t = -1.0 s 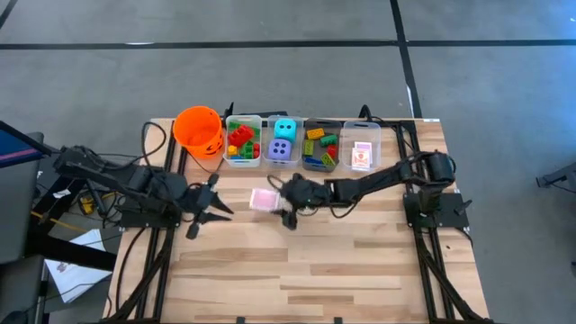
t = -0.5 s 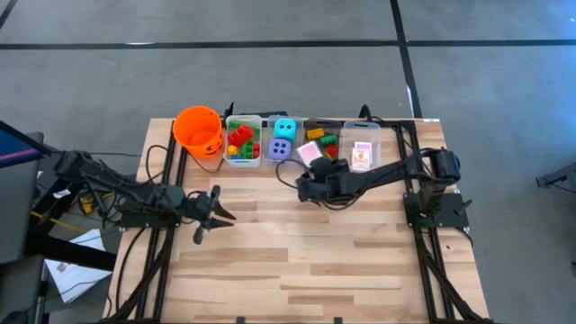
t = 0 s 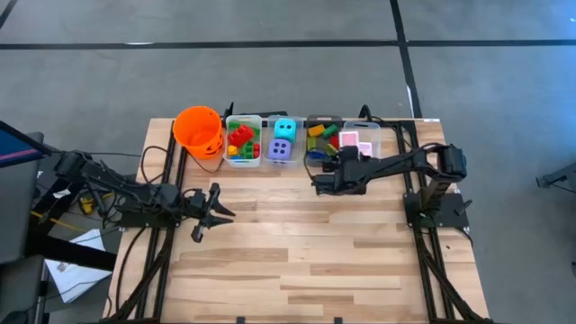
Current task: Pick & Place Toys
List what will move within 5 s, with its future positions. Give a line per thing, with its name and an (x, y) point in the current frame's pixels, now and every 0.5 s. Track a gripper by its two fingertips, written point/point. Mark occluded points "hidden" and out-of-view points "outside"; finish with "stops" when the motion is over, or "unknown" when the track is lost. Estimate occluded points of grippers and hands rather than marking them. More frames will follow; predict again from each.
pink playing card box: (348, 142) (360, 141) stops
robot's left gripper: (236, 216)/(234, 221) (236, 216)/(234, 221) (236, 216)/(234, 221) (229, 192)/(228, 197) (229, 182)/(228, 186) (230, 181)/(229, 185) (232, 184)/(231, 188) (237, 196)/(237, 200) (238, 208)/(238, 212) stops
robot's right gripper: (339, 151)/(357, 151) (354, 148)/(371, 148) (349, 150)/(371, 149) (327, 186)/(345, 168) (363, 221)/(375, 194) (372, 215)/(378, 194) (364, 225)/(364, 203) (355, 212)/(352, 191) (352, 195)/(352, 176) stops

